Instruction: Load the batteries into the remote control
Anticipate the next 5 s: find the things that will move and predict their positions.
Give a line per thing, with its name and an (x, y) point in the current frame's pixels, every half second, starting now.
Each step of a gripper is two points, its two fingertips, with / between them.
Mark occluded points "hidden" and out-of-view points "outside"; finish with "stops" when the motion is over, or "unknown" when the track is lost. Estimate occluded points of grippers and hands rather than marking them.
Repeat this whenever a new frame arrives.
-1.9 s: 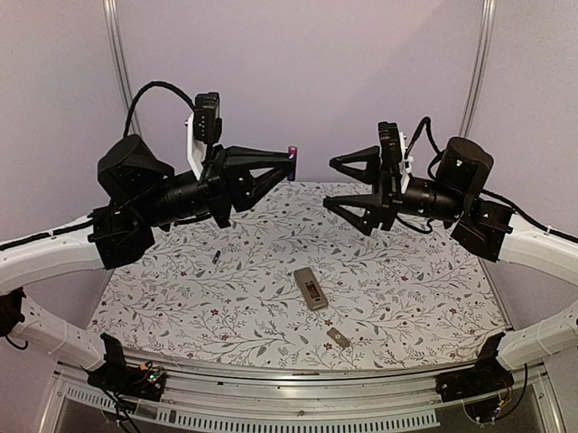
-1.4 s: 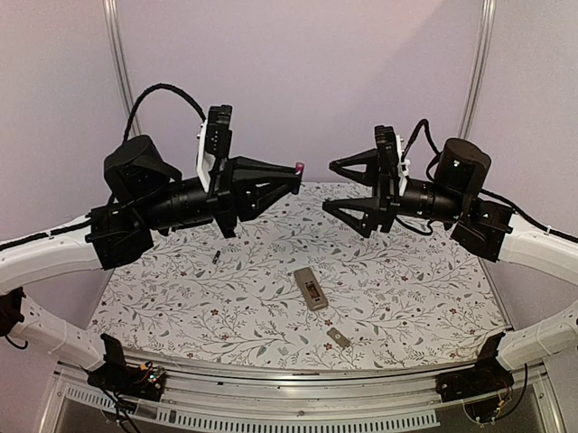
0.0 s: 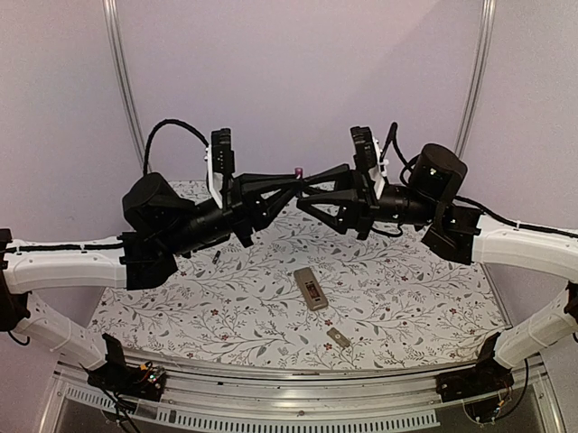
purple battery with pink end: (299, 182) (300, 183) (302, 181) (328, 217) (321, 231) (312, 245) (302, 263) (294, 260) (322, 239) (350, 228) (356, 222)
robot's left gripper: (298, 180)/(299, 182) (299, 181)/(300, 183) (286, 170)/(308, 198) (250, 177)/(280, 192) (252, 215)/(282, 223) (224, 240)/(254, 247) (216, 252)/(245, 259) (219, 254)/(245, 264) (286, 276)/(310, 299) (293, 287)/(311, 308) (295, 294)/(303, 307)
robot's right gripper: (298, 202)/(298, 185) (296, 196)/(296, 195) (302, 190)/(303, 189) (329, 227)/(331, 226) (334, 244)/(335, 244) (314, 255)/(315, 254) (308, 266)/(309, 266) (288, 291)/(289, 291) (338, 224)/(339, 224) (354, 240)/(355, 239) (362, 232)/(363, 231)

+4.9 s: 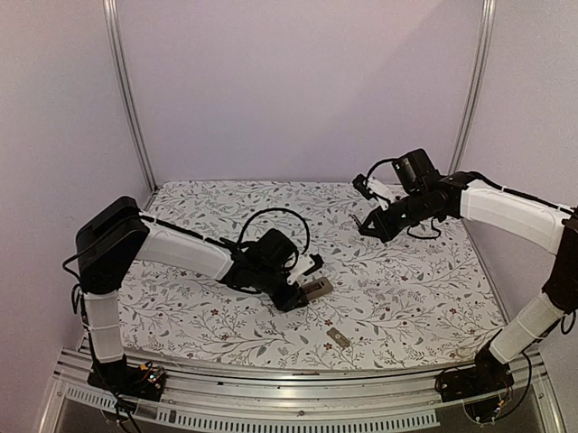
purple battery with pink end: (358, 223) (348, 216) (338, 209) (329, 206) (321, 207) (308, 204) (304, 201) (303, 201) (298, 198) (309, 210) (325, 230)
gray remote control: (307, 292) (301, 302) (294, 311) (290, 317) stops
robot's left gripper: (296, 291)/(305, 304) (278, 311)/(284, 334) (276, 239)/(289, 266) (279, 171)/(288, 199) (296, 179)/(300, 201) (296, 189)/(298, 205) (296, 195)/(298, 206) (296, 198)/(296, 200) (290, 199)/(291, 200) (293, 195)/(293, 196) (319, 235)/(320, 236)
robot's right gripper: (361, 231)/(362, 230) (364, 240)/(365, 240) (353, 240)/(354, 238) (329, 205)/(329, 203) (324, 213)/(324, 211) (311, 210)/(311, 209) (308, 209)/(308, 207) (306, 209)/(306, 207) (322, 199)/(332, 176) (336, 166)/(342, 176) (355, 186)/(354, 195)

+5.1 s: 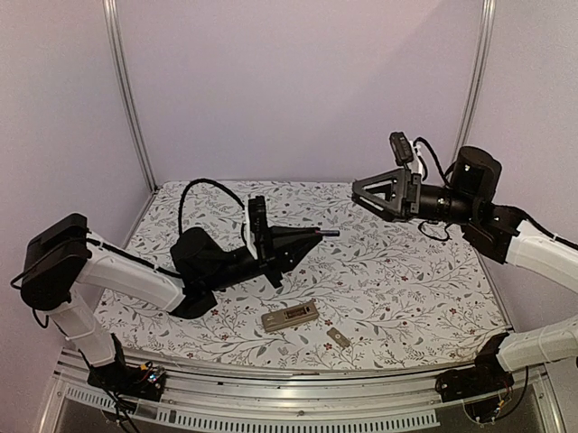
purple battery with pink end: (328, 233) (324, 221) (322, 205) (321, 204) (325, 210) (330, 214) (331, 216) (332, 217) (332, 220) (318, 255) (305, 289)
robot's left gripper: (319, 232)/(319, 234) (317, 224)/(318, 225) (314, 207)/(315, 208) (311, 203)/(311, 205) (315, 209)/(316, 211) (320, 214)/(320, 216) (322, 215)/(323, 217) (322, 216)/(323, 217) (290, 215)/(306, 252) (242, 271)/(267, 294) (236, 304)/(261, 329)
robot's right gripper: (354, 187)/(353, 197) (331, 214)/(332, 219) (357, 201)/(356, 185) (329, 223)/(330, 197) (330, 216)/(332, 196) (331, 219)/(332, 203) (333, 220)/(334, 212) (334, 220)/(334, 214) (335, 223)/(335, 218) (325, 268)/(324, 264) (310, 300)/(309, 297)

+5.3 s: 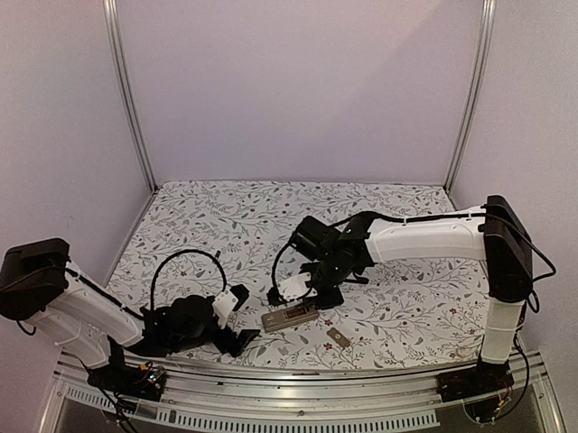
robot's left gripper: (235, 307)/(259, 332) (233, 301)/(258, 326) (229, 303)/(254, 326) (232, 304)/(256, 328) (238, 303)/(261, 328) (248, 307)/(266, 336) (252, 304)/(270, 334) (255, 300)/(271, 332) (254, 302)/(268, 335) (278, 259)/(282, 299) (264, 300)/(260, 334)
robot's right gripper: (307, 305)/(306, 301) (307, 309)/(305, 306) (307, 312)/(305, 309) (299, 316)/(297, 313) (295, 320)/(294, 317) (293, 323)/(290, 316) (296, 325)/(292, 314) (298, 295)/(299, 285) (301, 312)/(307, 297) (315, 292)/(323, 272) (320, 297)/(330, 276)

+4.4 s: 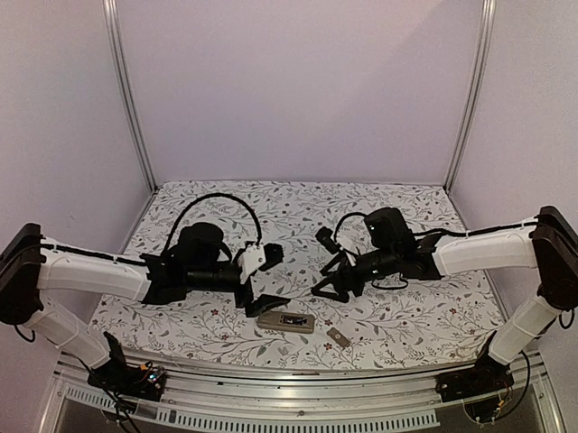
purple battery with pink end: (294, 320) (294, 320) (294, 319) (297, 318) (304, 320) (311, 322) stops
gray remote control: (286, 322) (286, 322) (287, 322) (290, 323) (296, 324) (303, 325) stops
robot's left gripper: (279, 262)/(288, 301) (265, 296)/(260, 332) (262, 307)/(260, 335) (271, 319)/(270, 340) (284, 323)/(286, 343) stops
robot's right gripper: (313, 293)/(321, 274) (321, 299)/(330, 277) (320, 296)/(326, 285) (318, 303)/(326, 294) (315, 306)/(323, 302) (314, 313)/(321, 312) (315, 316)/(321, 314) (318, 315)/(325, 313) (323, 318)/(327, 317) stops

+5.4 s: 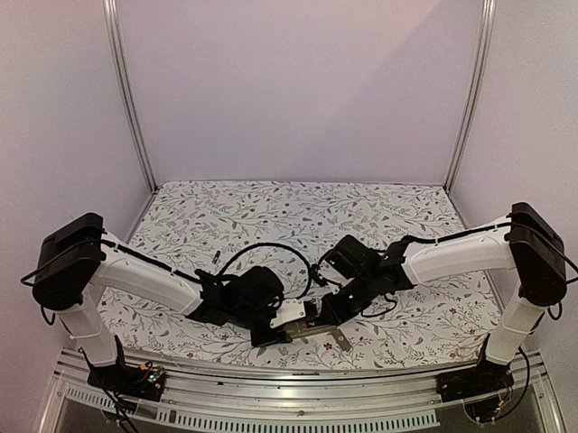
robot's left gripper: (286, 322)/(289, 340) (286, 322)/(289, 340) (287, 322)/(290, 340) (286, 319)/(288, 341) (269, 316)/(273, 344) (252, 300)/(260, 329) (250, 300)/(258, 328) (250, 299)/(258, 328) (250, 301)/(258, 329) (271, 308)/(276, 337) (271, 299)/(278, 328)
robot's right gripper: (321, 322)/(324, 320) (315, 320)/(321, 316) (318, 315)/(326, 309) (319, 328)/(319, 312) (324, 330)/(321, 310) (321, 336)/(317, 317) stops

